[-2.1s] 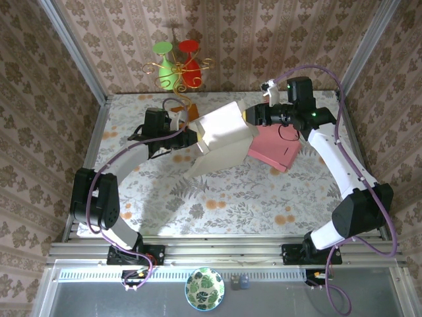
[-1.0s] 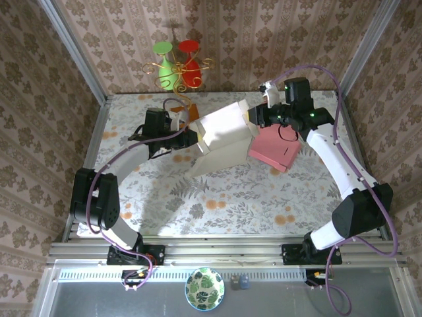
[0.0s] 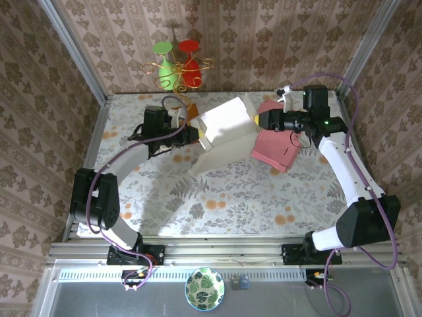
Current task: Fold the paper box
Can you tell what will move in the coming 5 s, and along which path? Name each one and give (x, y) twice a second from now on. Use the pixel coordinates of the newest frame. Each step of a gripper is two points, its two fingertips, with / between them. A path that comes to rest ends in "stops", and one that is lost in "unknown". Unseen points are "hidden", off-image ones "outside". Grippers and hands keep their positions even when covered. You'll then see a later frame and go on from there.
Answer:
white paper box: (226, 136) (225, 133) (224, 132) (223, 134) (224, 137) (227, 142) (228, 145) (230, 147) (233, 146) (237, 146) (240, 146)
robot's left gripper: (202, 135)/(202, 135) (202, 135)/(202, 135) (202, 135)/(202, 135) (201, 137)/(202, 137) (202, 138)/(202, 138) (203, 141)/(203, 141) (202, 140)/(202, 140) (202, 138)/(202, 138) (204, 140)/(204, 140) (209, 139)/(209, 139) (210, 140)/(210, 140)
robot's right gripper: (255, 119)/(260, 118) (254, 118)/(259, 117) (255, 118)/(257, 118) (251, 122)/(254, 121) (249, 124)/(253, 122) (249, 121)/(255, 119) (249, 126)/(255, 124) (250, 132)/(257, 129) (254, 129)/(257, 129) (262, 127)/(262, 127) (262, 129)/(264, 129)

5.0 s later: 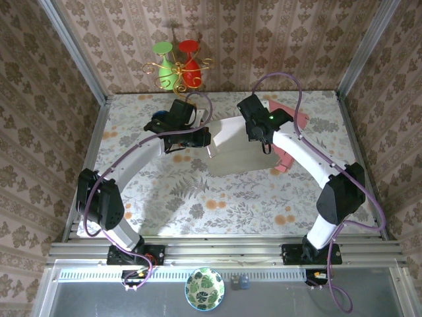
white paper box: (240, 146) (242, 144) (243, 144) (244, 144) (244, 147) (241, 152) (237, 161) (231, 173) stops
robot's left gripper: (210, 140)/(210, 140) (210, 138)/(211, 138) (213, 138)/(213, 138) (213, 137)/(213, 137) (214, 137)/(214, 137) (214, 138)/(214, 138) (209, 154)/(210, 154) (208, 163)/(209, 163) stops
robot's right gripper: (262, 129)/(264, 129) (264, 127)/(265, 127) (267, 127)/(268, 127) (266, 126)/(270, 125) (269, 127)/(269, 127) (269, 129)/(270, 128) (262, 146)/(263, 146) (258, 155)/(258, 155) (257, 155)/(258, 155) stops

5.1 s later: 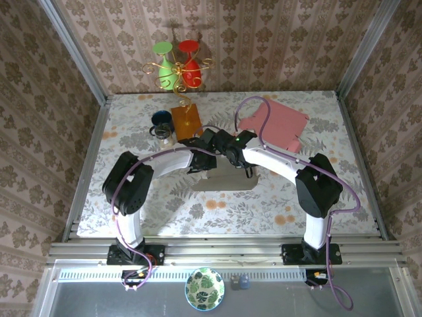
white paper box: (228, 172) (229, 177) (228, 175) (227, 174) (227, 173) (230, 173) (233, 170) (235, 167) (238, 174) (234, 177) (232, 178)
robot's left gripper: (206, 165)/(207, 165) (195, 168)/(207, 167) (200, 164)/(211, 163) (204, 163)/(207, 163) (204, 162)/(205, 162) (199, 159)/(213, 159) (199, 152)/(214, 152) (174, 144)/(187, 143) (181, 172)/(192, 171) (185, 175)/(194, 175) (185, 154)/(195, 153)
robot's right gripper: (255, 157)/(256, 157) (255, 157)/(255, 157) (255, 156)/(255, 156) (255, 156)/(255, 156) (254, 160)/(255, 160) (257, 161)/(258, 161) (260, 168)/(261, 168) (257, 183)/(257, 184) (247, 199)/(247, 199) (243, 194)/(246, 201) (231, 154)/(243, 161)

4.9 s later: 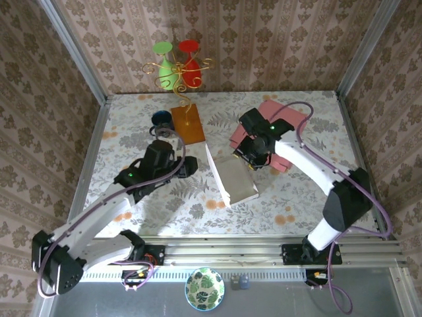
white paper box: (232, 178) (232, 178) (231, 178) (225, 172) (229, 170) (236, 171) (237, 179) stops
robot's left gripper: (185, 163)/(196, 162) (179, 140)/(189, 141) (172, 147)/(182, 148) (174, 152)/(183, 153) (176, 161)/(185, 162) (179, 170)/(188, 170) (182, 171)/(191, 171) (189, 175)/(200, 178) (193, 169)/(205, 175) (197, 165)/(208, 170) (202, 166)/(208, 169)
robot's right gripper: (238, 157)/(248, 165) (214, 166)/(226, 167) (209, 168)/(215, 168) (214, 159)/(215, 159) (225, 139)/(225, 140) (235, 142)/(236, 143) (233, 150)/(235, 156) (241, 120)/(247, 129) (270, 143)/(283, 140) (265, 157)/(276, 148) (262, 154)/(268, 147)

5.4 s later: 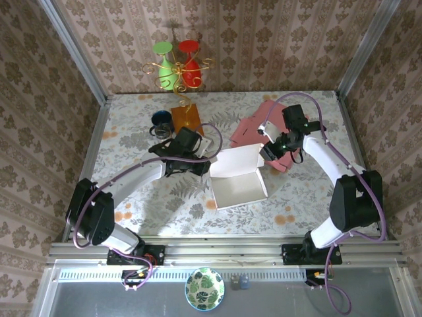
white paper box: (238, 177) (238, 174) (232, 168) (223, 160) (221, 157) (216, 160) (214, 159) (216, 163) (219, 168) (222, 170) (223, 171)
robot's left gripper: (206, 166)/(208, 166) (207, 164)/(207, 164) (205, 160)/(205, 160) (196, 146)/(196, 146) (192, 144)/(193, 144) (190, 148)/(190, 148) (191, 151)/(191, 151) (191, 157)/(191, 157) (193, 161)/(194, 161) (196, 164)/(197, 164) (198, 165)/(198, 165)
robot's right gripper: (261, 154)/(266, 150) (262, 153)/(264, 152) (259, 149)/(260, 148) (248, 144)/(248, 144) (241, 140)/(242, 140) (237, 145)/(238, 145) (238, 149)/(238, 149) (235, 155)/(240, 155) (238, 161)/(250, 164) (248, 155)/(251, 166) (240, 153)/(241, 162)

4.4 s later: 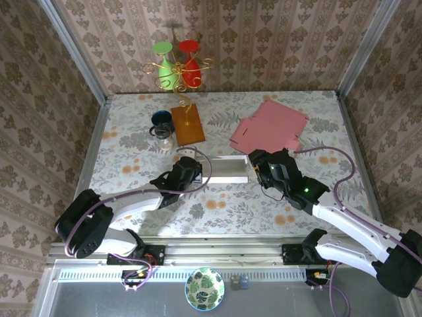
robot's left gripper: (196, 163)/(196, 163) (197, 165)/(198, 165) (197, 165)/(198, 165) (198, 166)/(198, 166) (188, 173)/(198, 173) (174, 172)/(187, 169) (188, 174)/(199, 169) (193, 173)/(202, 169) (196, 175)/(202, 172) stops
robot's right gripper: (250, 155)/(255, 166) (241, 152)/(242, 161) (237, 157)/(238, 162) (236, 158)/(236, 159) (237, 167)/(237, 168) (237, 171)/(237, 172) (237, 172)/(237, 172) (238, 174)/(238, 175) (239, 178)/(239, 178) (238, 179)/(240, 184) (259, 164)/(269, 174)

